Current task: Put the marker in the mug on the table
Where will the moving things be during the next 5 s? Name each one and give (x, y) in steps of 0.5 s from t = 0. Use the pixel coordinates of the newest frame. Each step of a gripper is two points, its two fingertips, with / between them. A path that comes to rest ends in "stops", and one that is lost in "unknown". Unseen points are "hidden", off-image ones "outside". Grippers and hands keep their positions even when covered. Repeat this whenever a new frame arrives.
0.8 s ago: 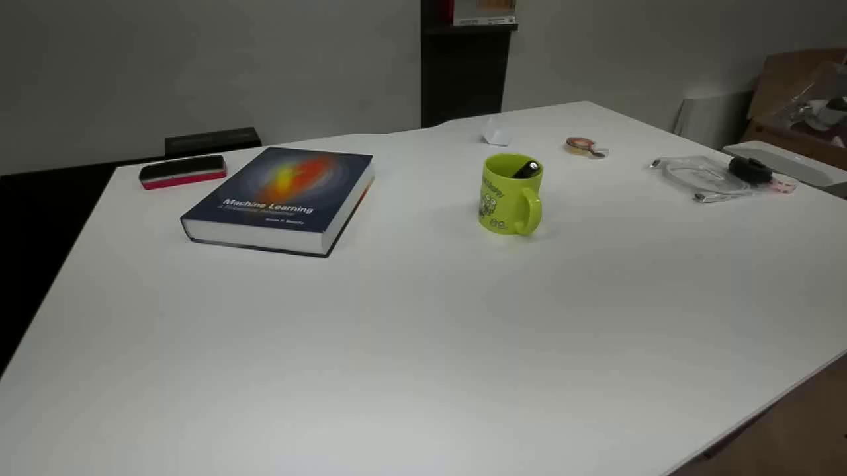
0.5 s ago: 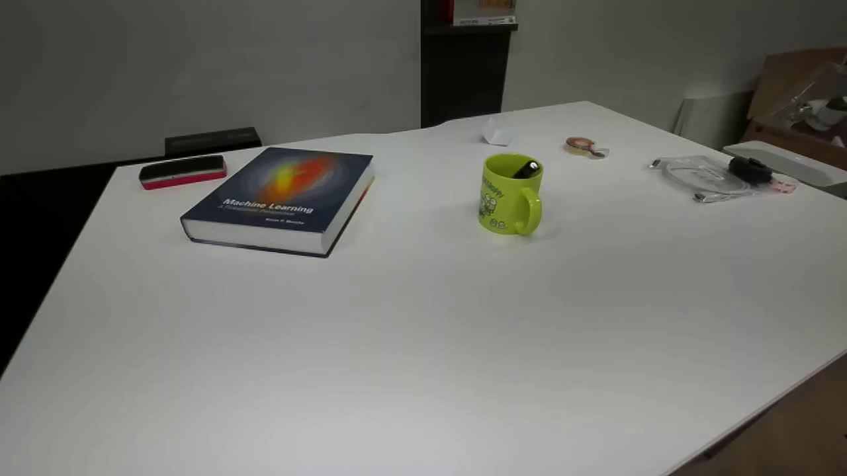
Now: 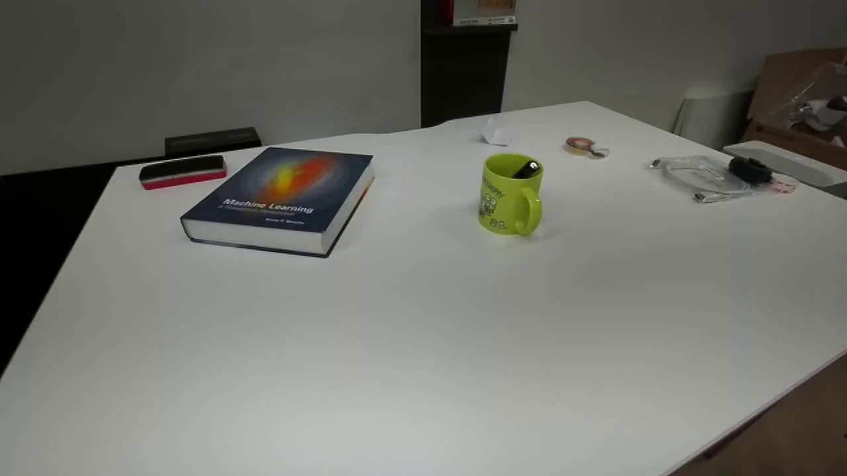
black and grey marker: (508, 189) (508, 189) (508, 189) (508, 189) (508, 189) (508, 189) (508, 189) (506, 185) (512, 170) (531, 144) (533, 158)
black two-finger gripper: outside outside (589, 115)/(660, 98) (561, 133)/(626, 115) (535, 150)/(594, 132) (530, 160)/(571, 147) (525, 171)/(548, 162) (522, 169)/(535, 162) (527, 142)/(542, 136) (540, 104)/(559, 100) (534, 109)/(557, 106)

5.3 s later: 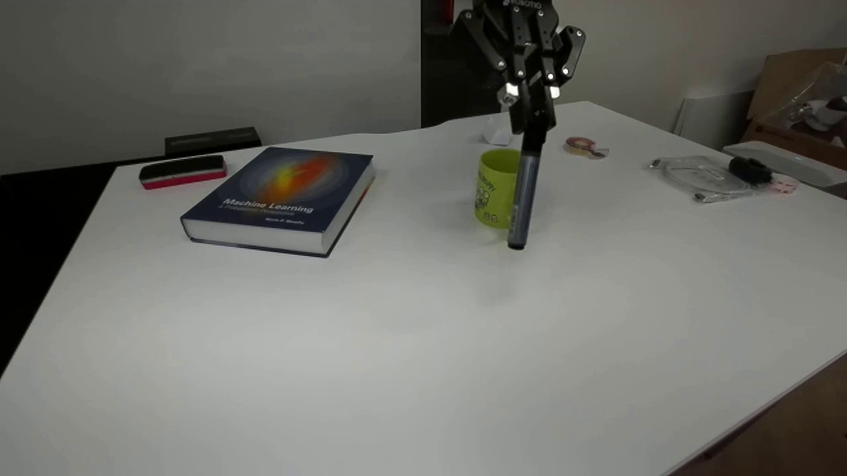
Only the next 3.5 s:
black and grey marker: (527, 184) (494, 231) (489, 237) (495, 238) (494, 237) (488, 243) (482, 248) (478, 251)
black two-finger gripper: (521, 132)/(545, 130) (489, 188)/(512, 185) (484, 198)/(505, 196) (491, 200)/(512, 198) (488, 197)/(511, 195) (466, 184)/(505, 181) (444, 171)/(498, 168) (429, 163)/(494, 159)

